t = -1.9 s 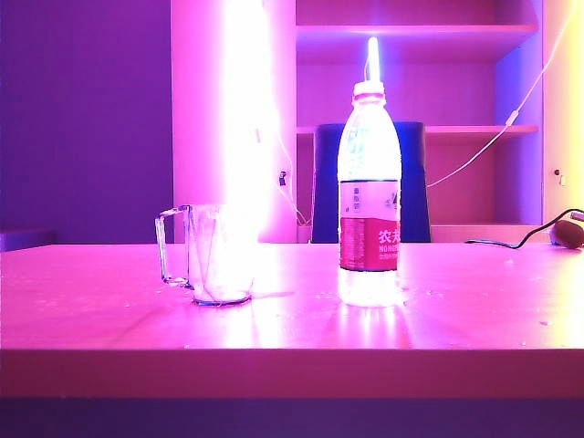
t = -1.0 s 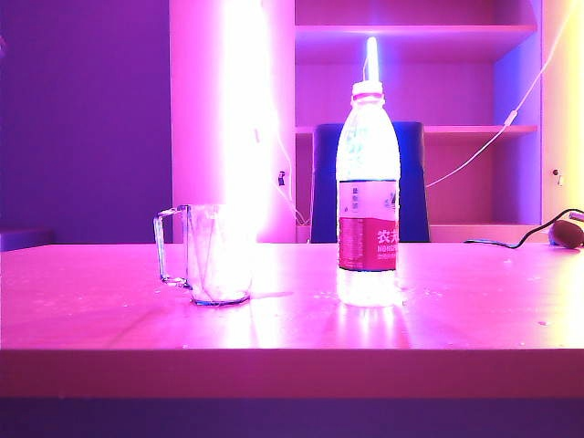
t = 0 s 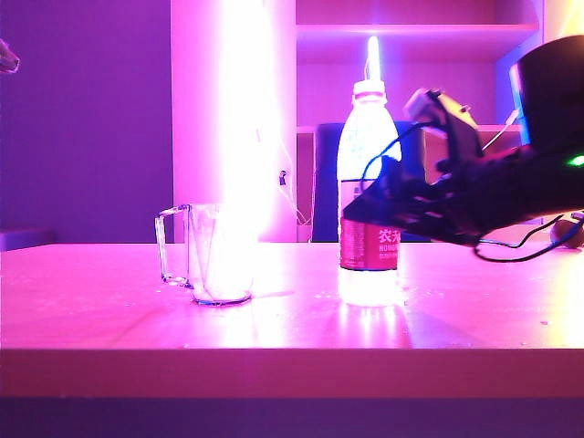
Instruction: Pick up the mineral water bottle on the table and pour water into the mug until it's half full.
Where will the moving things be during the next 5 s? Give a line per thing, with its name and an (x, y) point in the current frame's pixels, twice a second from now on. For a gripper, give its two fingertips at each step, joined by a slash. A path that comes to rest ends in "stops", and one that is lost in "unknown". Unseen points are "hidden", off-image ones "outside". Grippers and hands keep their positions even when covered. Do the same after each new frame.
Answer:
clear water bottle with red label: (370, 196) (361, 196) (353, 197) (345, 205) (348, 179) (345, 163) (346, 157) (347, 154) (361, 160) (410, 177) (431, 195)
right gripper: (343, 214)/(394, 212) (336, 219)/(379, 214) (332, 227)/(366, 217) (350, 241)/(362, 221) (365, 220)/(368, 198) (367, 203)/(370, 181) (369, 198)/(370, 176) (369, 196)/(370, 173) (357, 189)/(379, 173) (380, 191)/(424, 186) (399, 215)/(448, 213)

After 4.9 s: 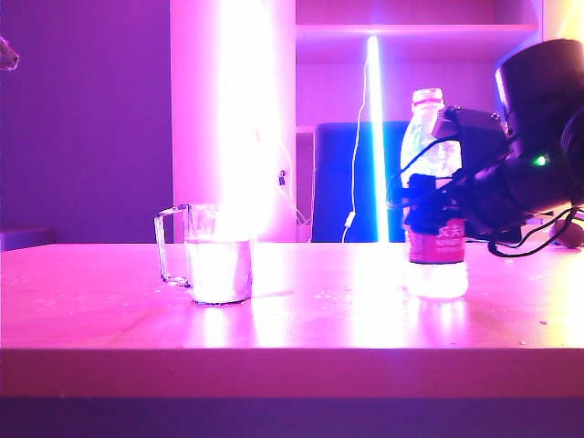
clear water bottle with red label: (433, 195) (422, 195) stops
right gripper: (402, 212)/(447, 208) (387, 226)/(451, 227) (440, 152)/(499, 144) outside outside outside outside outside outside outside outside

